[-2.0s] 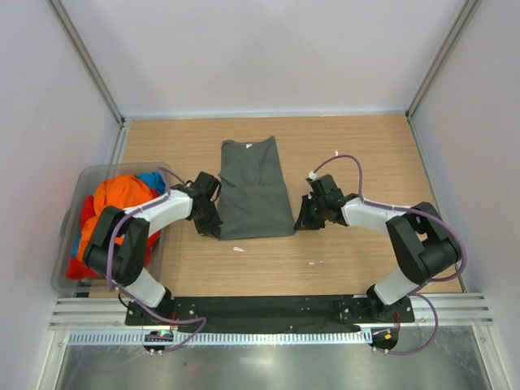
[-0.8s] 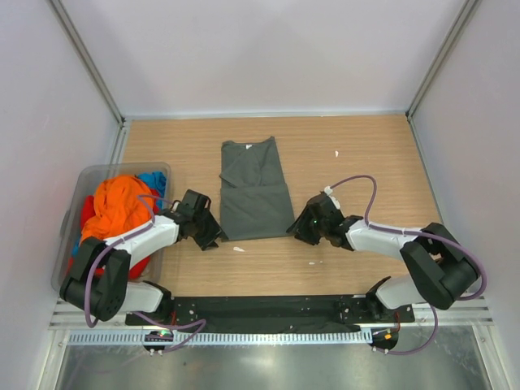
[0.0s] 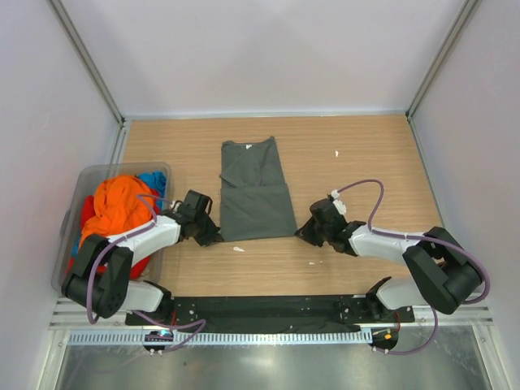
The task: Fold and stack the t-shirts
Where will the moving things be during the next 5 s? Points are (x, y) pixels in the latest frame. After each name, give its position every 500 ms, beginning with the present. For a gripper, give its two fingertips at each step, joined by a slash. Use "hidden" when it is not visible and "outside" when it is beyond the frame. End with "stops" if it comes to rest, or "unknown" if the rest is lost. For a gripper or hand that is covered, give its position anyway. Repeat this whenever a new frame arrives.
dark grey t-shirt: (256, 192) (258, 197) (258, 198) (259, 199) (260, 201) (261, 205) (262, 204) stops
robot's left gripper: (221, 239)/(221, 239) (207, 246)/(216, 240) (216, 245)/(222, 240) (218, 242)/(218, 242) (219, 245)/(219, 245) (220, 247)/(220, 247) (223, 226)/(225, 225) (222, 256)/(230, 251) (230, 255)/(235, 252) (227, 258)/(233, 255) (231, 257)/(235, 255)
robot's right gripper: (297, 234)/(297, 234) (294, 245)/(294, 245) (293, 247)/(293, 247) (294, 247)/(294, 247) (298, 246)/(298, 246) (301, 249)/(301, 249) (296, 230)/(296, 230) (305, 244)/(305, 244) stops

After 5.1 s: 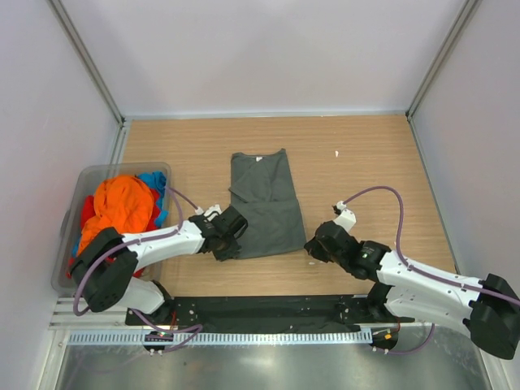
dark grey t-shirt: (265, 206) (265, 206) (265, 200) (265, 186) (266, 173) (263, 170) (261, 167) (260, 166) (257, 163) stops
robot's left gripper: (233, 256)/(235, 255) (233, 250)/(233, 250) (233, 234)/(233, 234) (232, 190)/(232, 190) (233, 147)/(233, 147) (232, 140)/(234, 138) (223, 141)/(229, 137) (235, 148)/(240, 145) (231, 146)/(236, 143) (230, 148)/(235, 144) (233, 147)/(240, 142)
robot's right gripper: (307, 246)/(307, 246) (308, 246)/(308, 246) (307, 231)/(307, 231) (306, 186)/(306, 186) (298, 140)/(298, 140) (290, 135)/(293, 136) (286, 143)/(296, 145) (282, 167)/(293, 167) (279, 174)/(290, 174) (285, 178)/(286, 178) (290, 164)/(293, 165)

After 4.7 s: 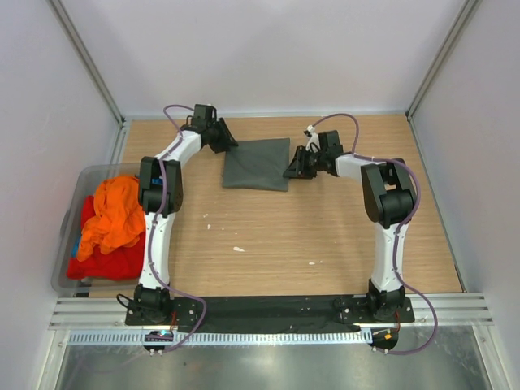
dark grey t-shirt: (257, 164) (257, 164) (257, 165) (257, 165) (256, 165) (253, 167) (249, 170) (250, 170) (251, 170) (273, 165) (315, 157)
robot's left gripper: (230, 148)/(237, 144) (233, 146)/(240, 141) (231, 147)/(238, 142) (227, 139)/(236, 134) (226, 173)/(233, 169) (222, 184)/(227, 182) (213, 174)/(222, 169) (215, 180)/(224, 176) (218, 187)/(226, 182) stops
robot's right gripper: (285, 175)/(290, 176) (286, 150)/(289, 151) (283, 145)/(285, 146) (287, 134)/(290, 136) (292, 145)/(296, 147) (293, 155)/(296, 157) (292, 160)/(300, 163) (278, 165)/(288, 167) (276, 170)/(278, 171) (297, 159)/(297, 159) (345, 154)/(345, 154)

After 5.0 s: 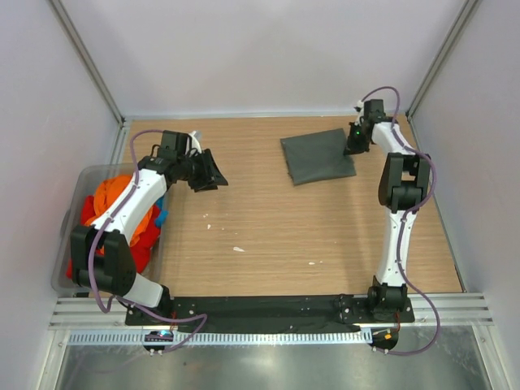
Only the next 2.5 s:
dark grey t-shirt: (318, 156) (353, 147) (368, 142) (374, 141) stops
robot's right gripper: (346, 154)/(346, 154) (381, 145)/(381, 145) (397, 141)/(397, 141) (401, 141)/(401, 141) (401, 138)/(408, 141) (406, 110)/(427, 126)

